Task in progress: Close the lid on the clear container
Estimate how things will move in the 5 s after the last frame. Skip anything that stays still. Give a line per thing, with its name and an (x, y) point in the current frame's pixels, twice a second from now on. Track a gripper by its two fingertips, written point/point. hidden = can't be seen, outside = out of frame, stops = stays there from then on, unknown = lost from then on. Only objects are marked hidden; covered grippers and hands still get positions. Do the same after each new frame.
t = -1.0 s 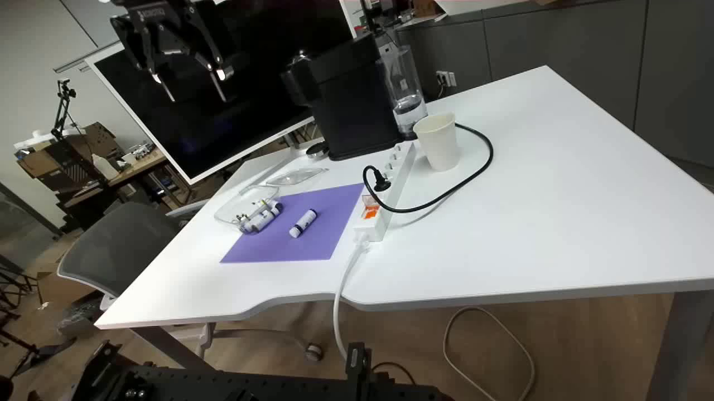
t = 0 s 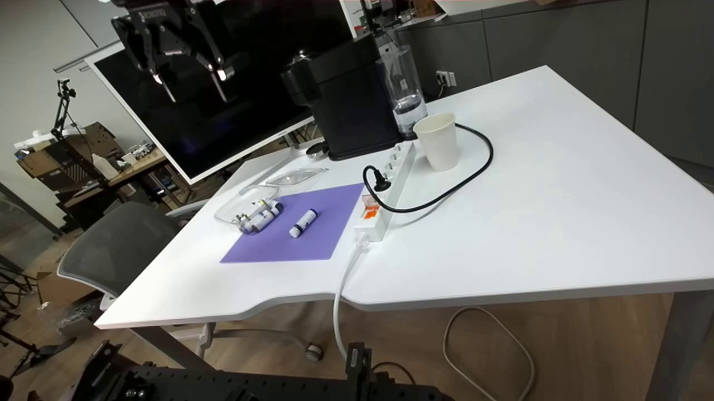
clear plastic container lid: (295, 177) (295, 177) (295, 177) (295, 177) (295, 177) (295, 177) (295, 177) (294, 176) (290, 172) (278, 167) (266, 163)
robot gripper: (174, 101)/(225, 101) (251, 113)/(281, 116) (302, 155)/(310, 146) (307, 177)/(317, 162) (303, 183)/(315, 167) (301, 185)/(315, 170) (305, 189)/(317, 173) (311, 191)/(318, 175) (306, 183)/(311, 168) (296, 170)/(303, 156) (284, 159)/(294, 147)

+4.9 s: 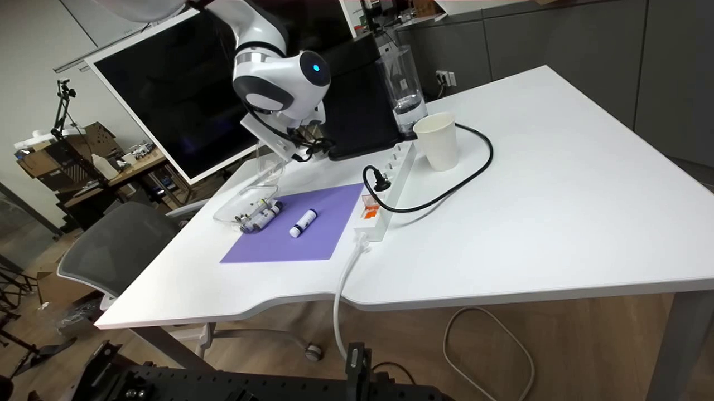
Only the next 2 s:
clear plastic container lid: (269, 163) (259, 165) (248, 166) (246, 189) (247, 200)
robot gripper: (288, 159)/(297, 147) (273, 158)/(286, 147) (258, 157)/(274, 148) (236, 168)/(253, 157) (209, 154)/(238, 157)

